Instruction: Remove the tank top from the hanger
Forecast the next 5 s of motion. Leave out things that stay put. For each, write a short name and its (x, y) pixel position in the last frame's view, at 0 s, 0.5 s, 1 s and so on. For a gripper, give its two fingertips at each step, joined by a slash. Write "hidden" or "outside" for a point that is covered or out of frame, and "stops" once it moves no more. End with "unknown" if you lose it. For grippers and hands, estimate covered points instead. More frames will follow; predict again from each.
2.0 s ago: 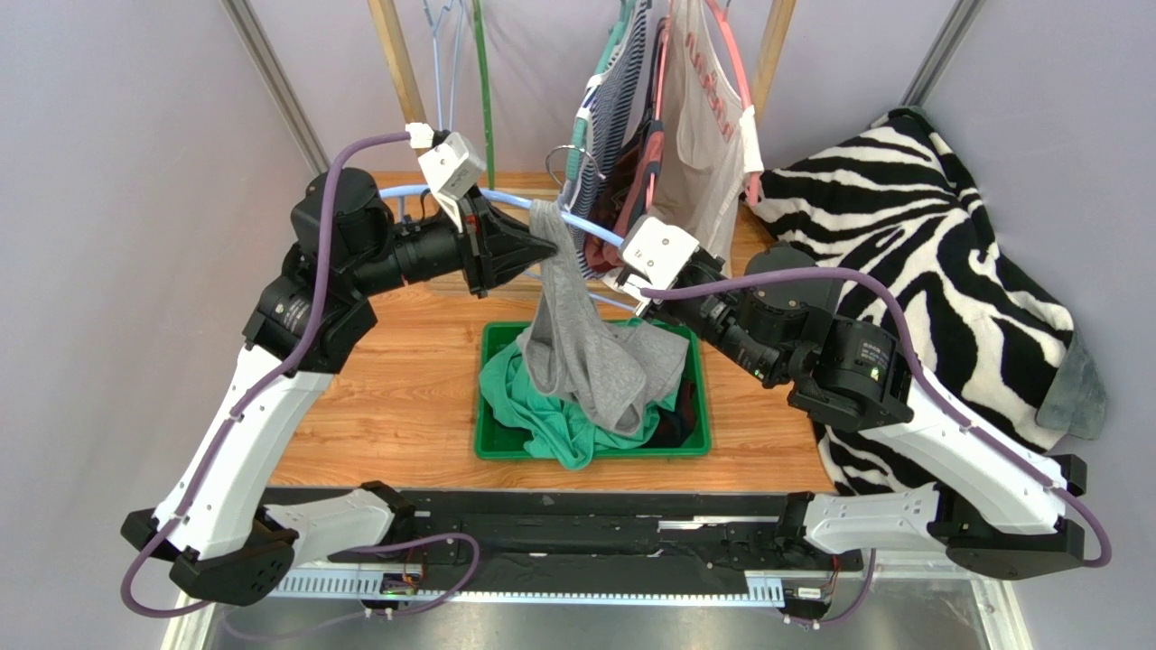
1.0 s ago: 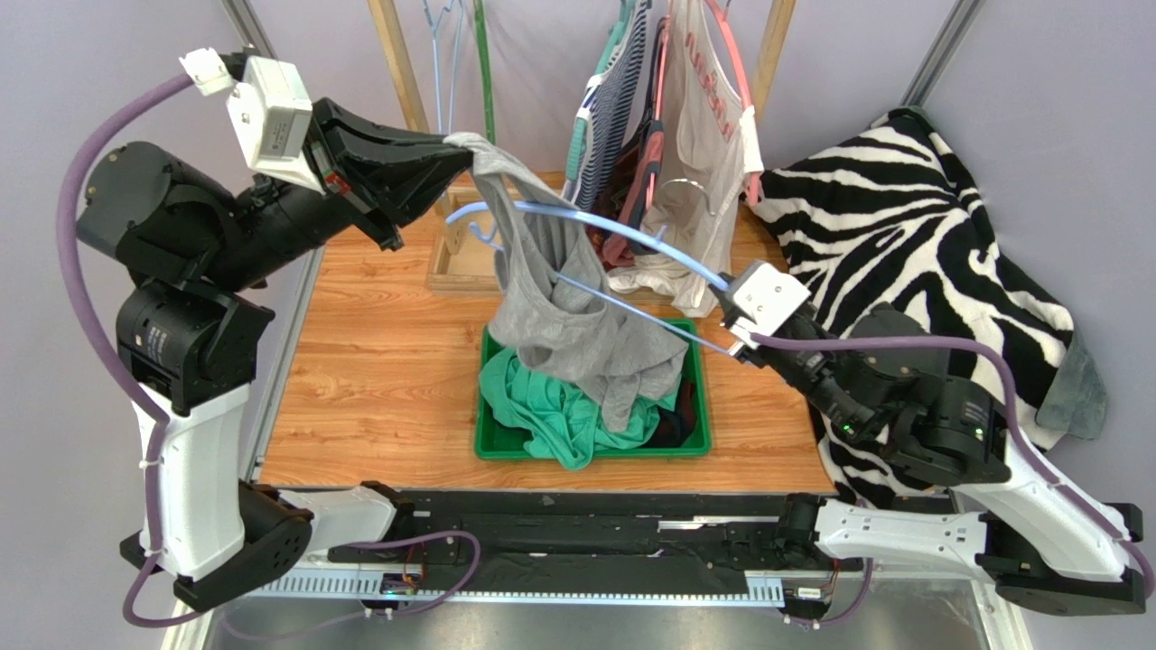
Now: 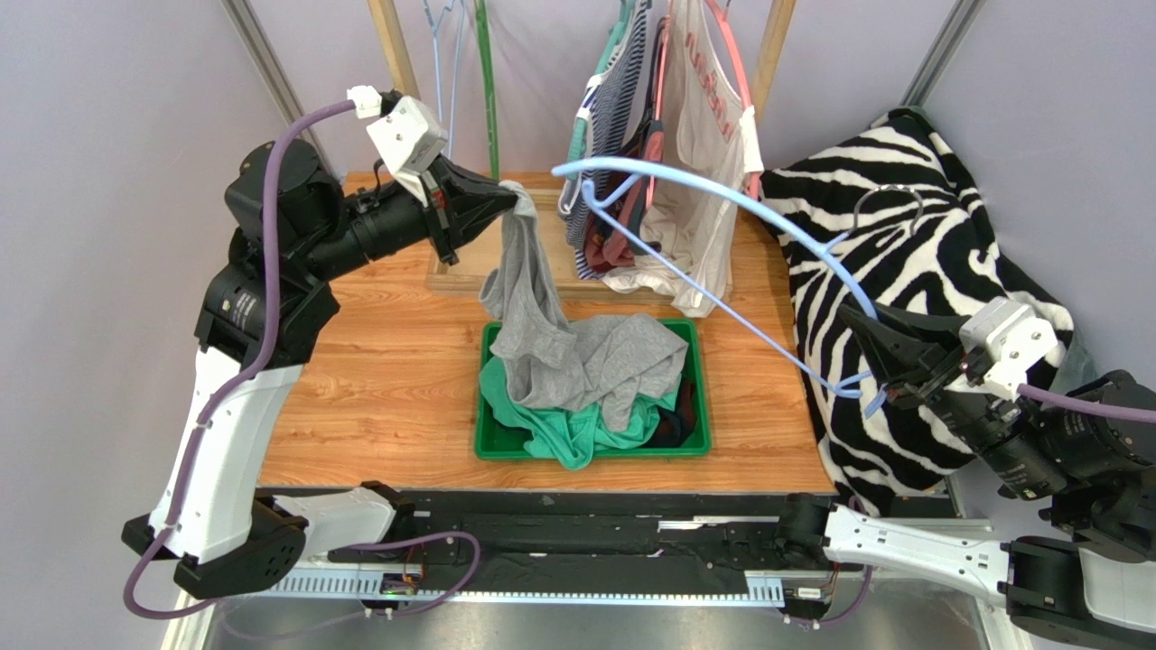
grey tank top: (574, 343) (578, 352) (583, 368) (585, 377) (585, 386) stops
light blue plastic hanger: (733, 264) (690, 239) (715, 235) (740, 242) (744, 245) (720, 266) (709, 279) (633, 348) (607, 377) stops
robot's left gripper: (522, 193)/(522, 193) (551, 216)/(551, 216) (578, 271)/(578, 271) (582, 320)/(586, 332) (576, 371)/(588, 412) (571, 376)/(584, 423) (558, 310)/(571, 374) (503, 315)/(508, 397) (519, 343)/(521, 412) (523, 371)/(522, 401) (524, 377)/(524, 377)
robot's right gripper: (840, 303)/(843, 299) (785, 267)/(789, 264) (796, 279)/(800, 277) (821, 289)/(826, 287) (828, 297)/(832, 295) (805, 303)/(809, 300) (796, 306)/(799, 303) (727, 346)/(728, 342) (697, 362)/(698, 359) (696, 352)/(697, 348) (697, 347)/(699, 342)

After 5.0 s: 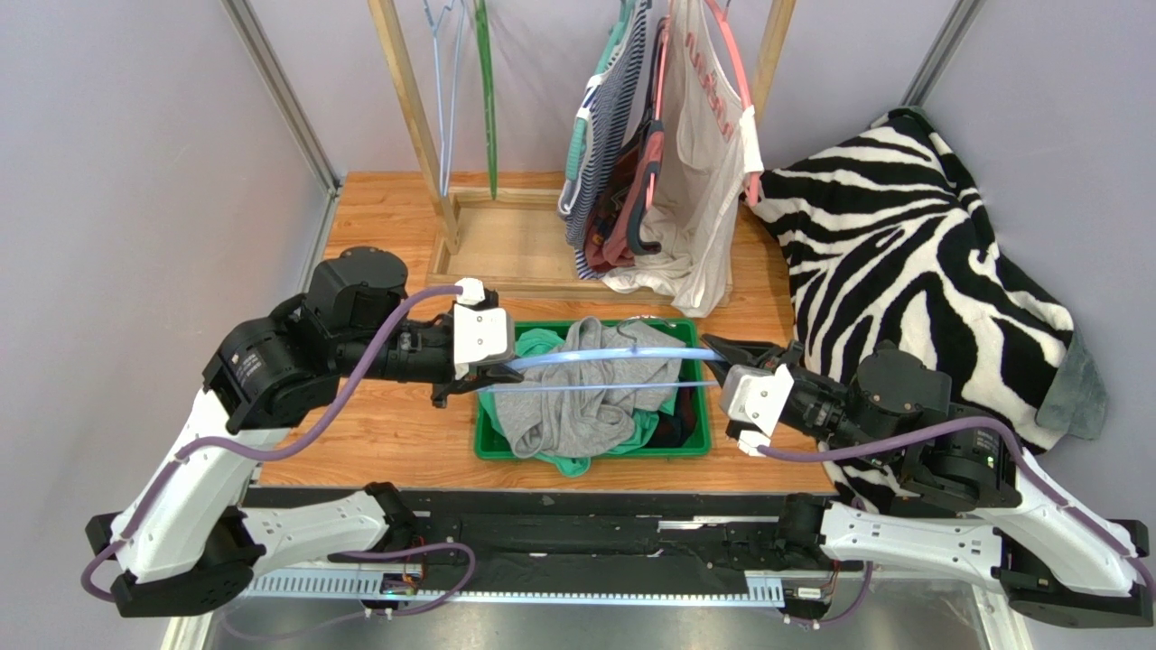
light blue plastic hanger: (603, 368) (582, 284) (496, 174) (466, 136) (466, 162) (449, 155) (481, 127) (524, 91) (501, 68) (493, 64) (509, 58)
robot's left gripper: (524, 376)/(524, 377) (457, 333)/(458, 336) (395, 238)/(398, 239) (440, 197)/(443, 197) (437, 224)/(439, 225) (398, 219)/(401, 220) (445, 190)/(448, 191) (492, 144)/(494, 145) (465, 124)/(467, 125) (476, 106)/(478, 107) (493, 105)/(495, 106)
robot's right gripper: (697, 346)/(699, 339) (711, 299)/(775, 230) (707, 270)/(779, 213) (693, 287)/(761, 235) (699, 293)/(767, 242) (662, 270)/(732, 227) (585, 275)/(645, 234) (589, 247)/(649, 220) (612, 261)/(668, 246) (623, 265)/(679, 252) (633, 275)/(688, 265)

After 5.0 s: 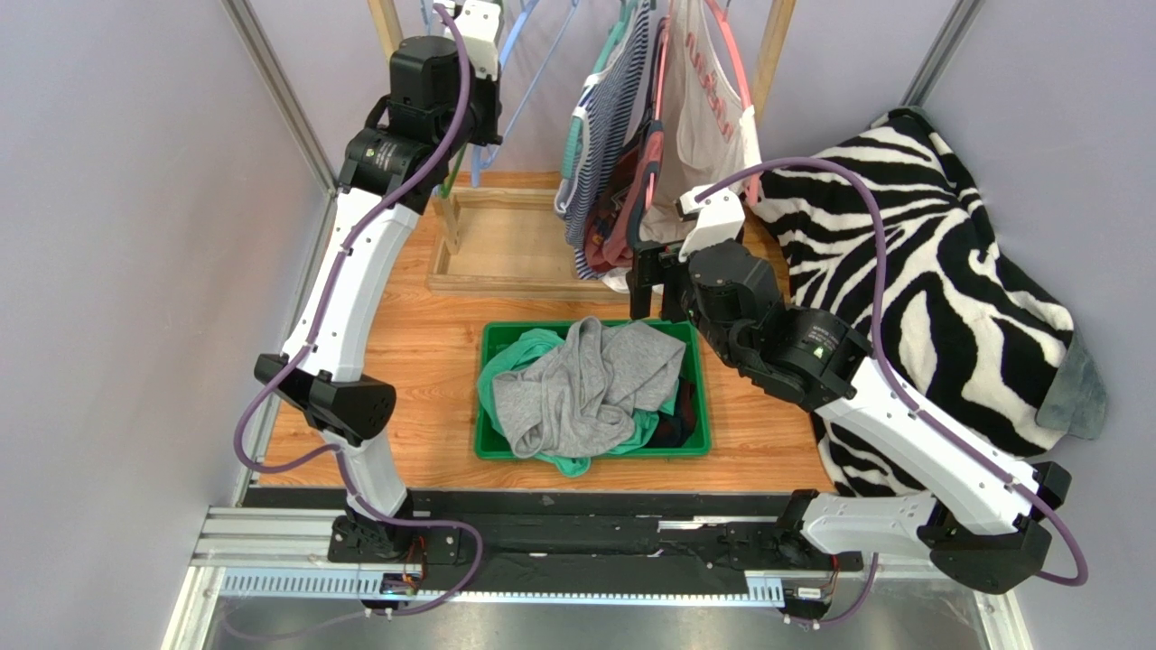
light blue plastic hanger: (509, 58) (502, 58) (506, 72) (506, 73) (497, 76) (528, 80) stops
teal plastic hanger: (596, 76) (598, 76) (600, 76) (604, 76) (615, 76) (621, 76) (627, 66) (629, 70) (629, 70) (635, 71) (630, 79)
maroon tank top: (629, 166) (629, 166) (629, 166) (629, 166) (630, 166) (641, 166) (660, 166) (650, 166) stops
robot's left gripper: (493, 106)/(496, 106) (455, 100)/(513, 115) (405, 105)/(471, 131) (398, 117)/(466, 148) (390, 124)/(459, 156) (389, 134)/(457, 166) (385, 139)/(454, 171) (385, 145)/(453, 177) stops
robot's right gripper: (632, 275)/(687, 264) (626, 210)/(691, 203) (571, 100)/(625, 104) (568, 110)/(617, 117) (603, 140)/(639, 143) (627, 112)/(675, 117) (659, 109)/(695, 111) (648, 106)/(653, 106) (636, 103)/(641, 102) (650, 89)/(655, 88) (636, 119)/(640, 118)

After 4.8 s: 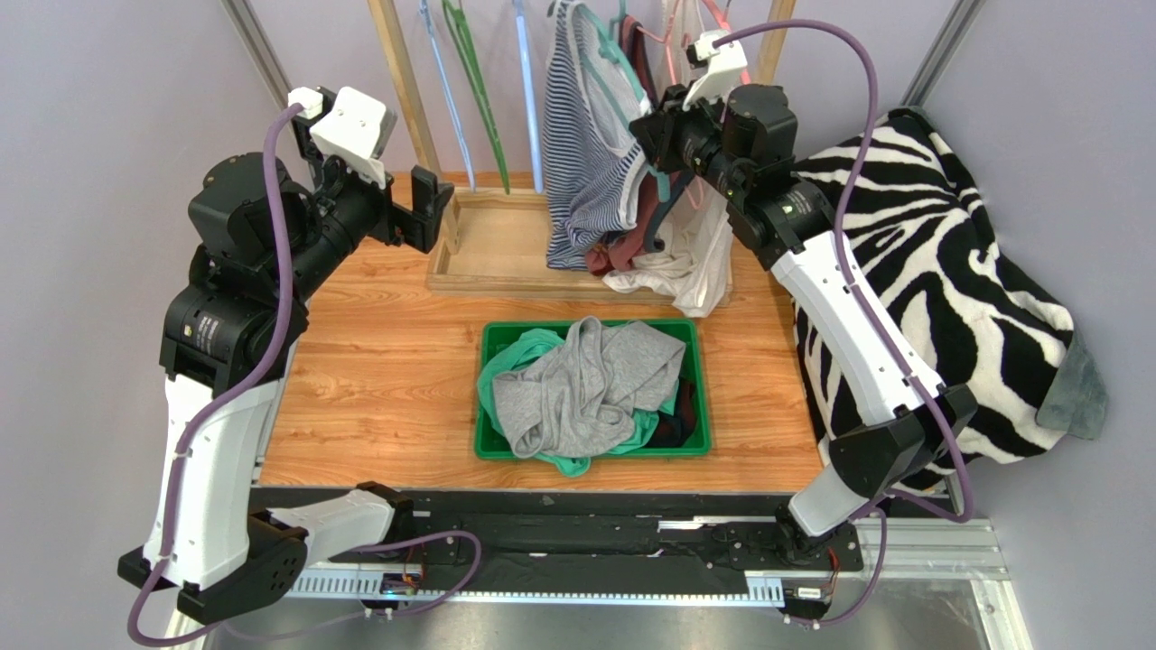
light blue plastic hanger: (531, 81) (531, 81) (531, 81) (533, 81) (528, 81) (521, 81) (513, 81) stops
navy and white striped tank top: (594, 141) (608, 137) (658, 165) (661, 184) (618, 267) (585, 335) (580, 350) (574, 345) (570, 321) (567, 311) (564, 310)
teal plastic hanger: (625, 83) (647, 73) (704, 78) (704, 93) (640, 196) (589, 281) (577, 305) (564, 298) (546, 261) (537, 246) (531, 247)
robot's left gripper: (382, 151)/(450, 185) (378, 153)/(447, 186) (378, 153)/(447, 186) (379, 155)/(447, 188) (361, 149)/(433, 193) (471, 237)/(492, 313) (496, 244)/(506, 314) (512, 290)/(512, 295) (505, 248)/(506, 253) (489, 223)/(491, 227) (488, 227)/(490, 231)
robot's right gripper: (639, 121)/(643, 120) (664, 79)/(668, 78) (776, 121)/(780, 118) (777, 148)/(781, 143) (695, 222)/(697, 217) (679, 299)/(680, 294) (666, 316)/(666, 311) (659, 309)/(659, 305) (655, 264)/(672, 234) (688, 254)/(712, 231) (638, 242)/(649, 233)

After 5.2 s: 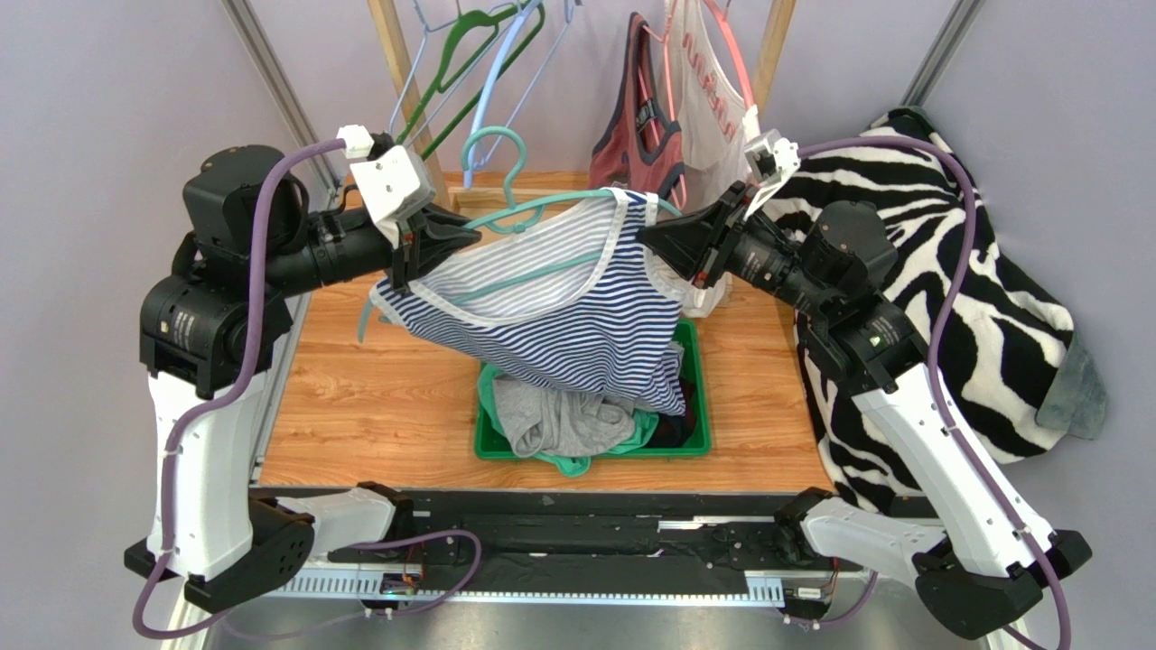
robot's right gripper: (637, 233)/(639, 231) (641, 226)/(641, 226) (634, 252)/(654, 233) (644, 252)/(668, 230) (669, 270)/(691, 243) (634, 255)/(642, 248) (627, 251)/(636, 241) (650, 288)/(667, 267) (636, 291)/(650, 275) (642, 299)/(660, 279) (634, 292)/(639, 285)

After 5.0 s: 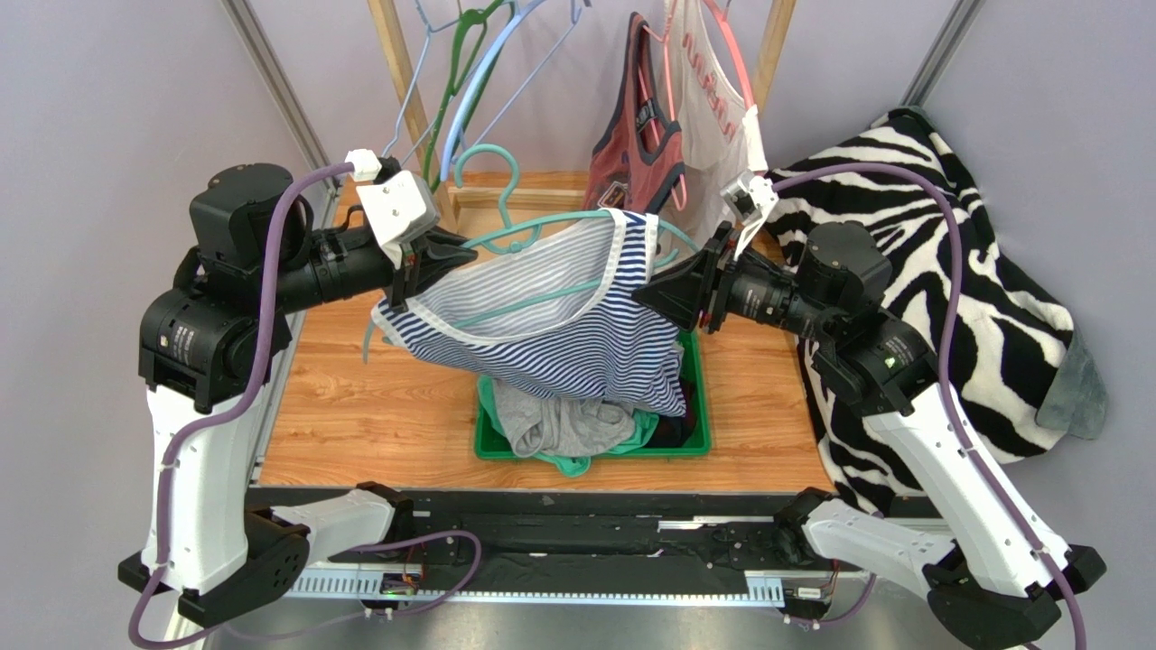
navy and white striped tank top: (560, 320) (567, 309) (594, 298) (581, 328) (571, 356) (571, 367) (571, 371) (571, 352) (586, 300) stops
teal plastic hanger: (529, 267) (528, 267) (523, 263) (533, 247) (555, 249) (562, 278) (557, 302) (599, 275) (622, 220) stops
robot's left gripper: (475, 248)/(477, 253) (475, 248)/(477, 253) (470, 249)/(472, 254) (471, 223)/(473, 228) (509, 222)/(510, 226) (524, 264)/(524, 269) (522, 275)/(522, 280) (515, 208)/(527, 285) (474, 178)/(515, 243) (528, 200)/(555, 243) (530, 194)/(530, 194)
robot's right gripper: (634, 292)/(641, 284) (637, 277)/(637, 277) (728, 187)/(728, 187) (722, 282)/(722, 282) (717, 307)/(749, 269) (644, 263)/(666, 217) (638, 315)/(648, 279) (647, 302)/(648, 299) (698, 256)/(699, 254) (692, 256)/(694, 254) (704, 266)/(706, 263)

